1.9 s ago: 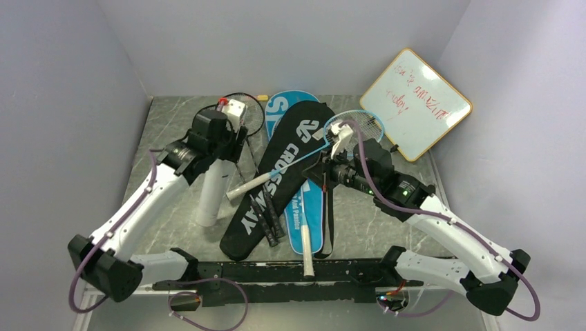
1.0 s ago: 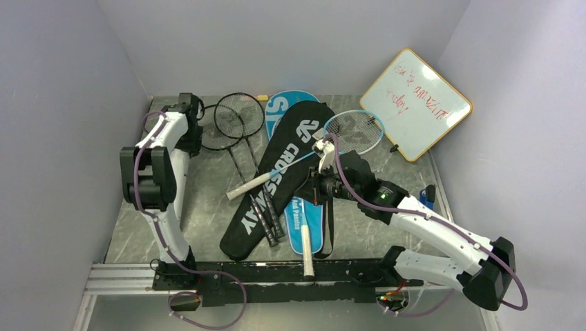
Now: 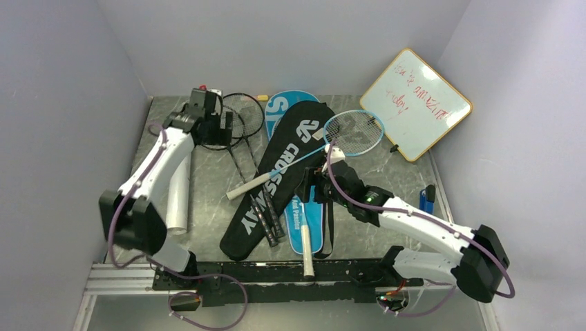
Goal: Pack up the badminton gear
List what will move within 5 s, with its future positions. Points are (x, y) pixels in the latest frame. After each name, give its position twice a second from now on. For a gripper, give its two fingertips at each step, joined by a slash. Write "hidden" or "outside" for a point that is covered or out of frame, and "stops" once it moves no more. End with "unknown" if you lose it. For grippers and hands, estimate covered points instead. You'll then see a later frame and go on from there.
blue racket with white grip: (307, 158) (307, 158) (307, 158) (300, 147) (337, 143) (336, 170) (339, 172) stops
black racket: (256, 166) (256, 166) (256, 166) (257, 167) (257, 167) (257, 167) (257, 167) (257, 167) (270, 162) (301, 152) (344, 173)
robot's left gripper: (198, 140)/(225, 142) (209, 162)/(233, 157) (206, 160)/(230, 155) (210, 161)/(233, 158) (222, 167)/(242, 164) (231, 188)/(248, 183) (232, 189)/(249, 184) (230, 191)/(247, 186) (227, 190)/(243, 185) (247, 185)/(263, 186) (286, 194)/(297, 201)
robot's right gripper: (296, 190)/(315, 189) (285, 173)/(300, 180) (270, 167)/(281, 174) (279, 165)/(281, 166) (327, 160)/(329, 161) (332, 178)/(349, 181) (280, 178)/(291, 175) (252, 175)/(260, 172) (261, 176)/(261, 175) (300, 161)/(301, 161) (344, 182)/(345, 182)

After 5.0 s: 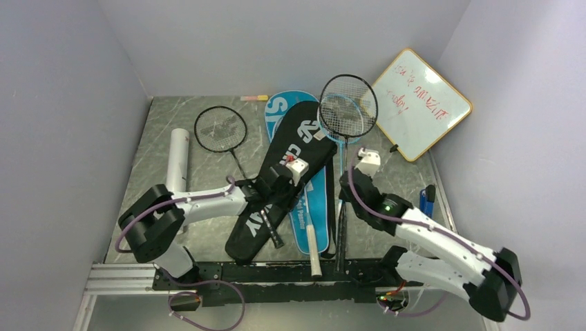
blue racket with white grip: (341, 172) (341, 172) (341, 172) (343, 172) (352, 171) stops
black racket: (345, 174) (353, 183) (349, 195) (351, 199) (356, 198) (357, 198) (352, 198) (351, 198) (352, 199) (352, 202) (354, 211)
black racket: (244, 176) (244, 176) (244, 176) (243, 174) (232, 180) stops
black Crossway racket bag: (280, 177) (280, 177) (280, 178) (285, 177) (297, 173) (271, 153) (271, 172) (271, 181) (270, 180) stops
robot's left gripper: (287, 194)/(297, 201) (286, 199)/(292, 202) (290, 200)/(291, 200) (291, 189)/(291, 189) (307, 176)/(307, 176) (274, 148)/(274, 148) (268, 182)/(268, 182) (275, 198)/(285, 205) (271, 195)/(281, 203) (272, 200)/(278, 205) (272, 190)/(272, 190)
robot's right gripper: (345, 182)/(345, 183) (352, 192)/(352, 192) (348, 198)/(349, 199) (351, 201)/(352, 201) (357, 199)/(357, 200) (357, 199)/(358, 199) (352, 199)/(353, 199) (351, 200)/(352, 200) (352, 200)/(352, 200) (352, 199)/(353, 200) (356, 208)/(357, 209)

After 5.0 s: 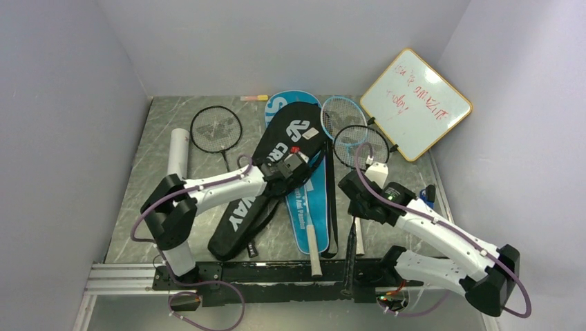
black racket: (354, 211) (349, 214) (340, 217) (345, 224) (348, 229) (340, 232) (324, 232) (307, 216) (302, 195) (303, 186) (312, 175)
black Crossway racket bag: (270, 176) (260, 169) (262, 185) (266, 187) (268, 172) (268, 173) (267, 176) (273, 182) (277, 190) (285, 181) (300, 166)
robot's left gripper: (272, 191)/(272, 192) (257, 181)/(258, 182) (268, 200)/(268, 200) (276, 210)/(277, 210) (278, 189)/(278, 189) (280, 186)/(280, 186) (281, 180)/(281, 180) (279, 184)/(280, 184) (283, 202)/(283, 202) (293, 195)/(293, 195) (302, 184)/(302, 184)
robot's right gripper: (356, 208)/(357, 208) (348, 212)/(349, 212) (340, 216)/(340, 216) (344, 222)/(345, 222) (347, 227)/(347, 227) (341, 229)/(341, 229) (322, 229)/(323, 229) (307, 215)/(308, 215) (300, 194)/(301, 194) (304, 189)/(305, 189) (312, 176)/(313, 176)

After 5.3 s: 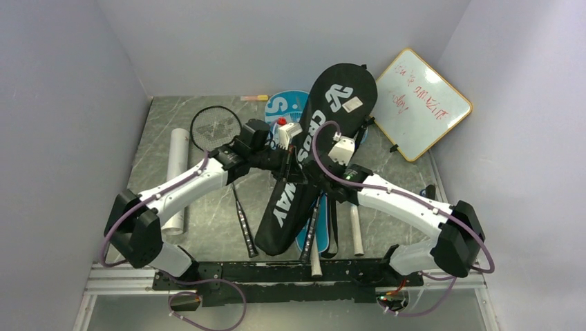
black racket: (327, 167) (331, 172) (323, 173) (319, 174) (319, 174) (319, 173) (319, 172) (315, 171) (314, 172) (309, 171) hidden
black Crossway racket bag: (317, 155) (315, 163) (313, 162) (311, 161) (311, 161) (311, 160) (311, 158) (311, 160) (311, 162) (307, 163) (302, 168)
robot's left gripper: (308, 183)/(308, 183) (293, 198)/(300, 202) (265, 189)/(285, 202) (268, 196)/(288, 212) (267, 201)/(282, 214) (270, 204)/(278, 211) (277, 206)/(277, 206) (285, 208)/(286, 209) (292, 209)/(292, 209) (288, 214)/(289, 214) (297, 218)/(297, 218)
robot's right gripper: (324, 176)/(325, 176) (328, 173)/(330, 174) (318, 172)/(322, 174) (318, 187)/(322, 189) (306, 201)/(310, 202) (296, 216)/(303, 217) (289, 221)/(298, 224) (288, 221)/(292, 223) (285, 218)/(292, 221) (286, 219)/(290, 221) (292, 216)/(295, 218)

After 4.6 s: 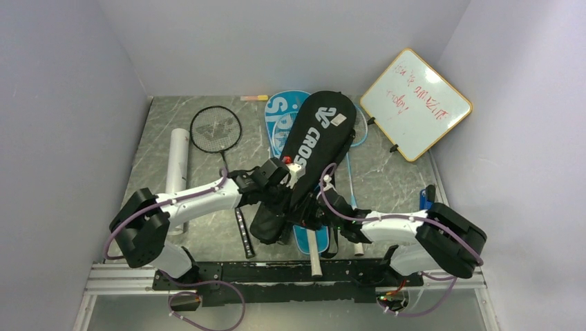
black Crossway racket bag: (305, 164) (301, 169) (300, 169) (297, 165) (297, 165) (294, 165) (287, 166) (281, 167) stops
robot's left gripper: (289, 214)/(289, 214) (299, 220)/(300, 220) (300, 220)/(310, 225) (269, 203)/(277, 205) (261, 219)/(263, 219) (270, 224)/(270, 224) (272, 226)/(272, 226) (248, 206)/(267, 208) (226, 210)/(251, 207) (232, 213)/(246, 211) (234, 211)/(237, 211)
robot's right gripper: (287, 218)/(291, 220) (293, 218)/(297, 220) (293, 217)/(296, 219) (290, 213)/(294, 214) (290, 213)/(294, 215) (285, 215)/(289, 216) (276, 216)/(279, 216) (280, 209)/(289, 210) (295, 200)/(305, 202) stops

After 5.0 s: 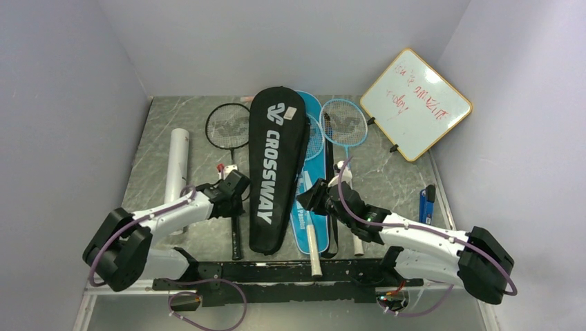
black racket: (233, 181) (221, 170) (210, 161) (233, 178) (228, 184) (228, 185) (228, 184) (224, 149) (259, 154) (307, 177) (309, 179)
robot's left gripper: (234, 211)/(237, 211) (232, 184)/(237, 183) (207, 169)/(211, 168) (235, 163)/(235, 163) (226, 191)/(251, 186) (218, 221)/(243, 217) (222, 234)/(239, 231) (226, 210)/(230, 209) (249, 190)/(254, 189) (292, 221)/(297, 222) (293, 213)/(318, 213)
robot's right gripper: (298, 197)/(306, 198) (297, 192)/(306, 193) (298, 189)/(307, 190) (295, 190)/(305, 191) (289, 194)/(300, 194) (289, 193)/(300, 194) (291, 194)/(301, 195) (291, 194)/(301, 195) (305, 187)/(315, 188) (328, 185)/(339, 187) (326, 208)/(337, 210)

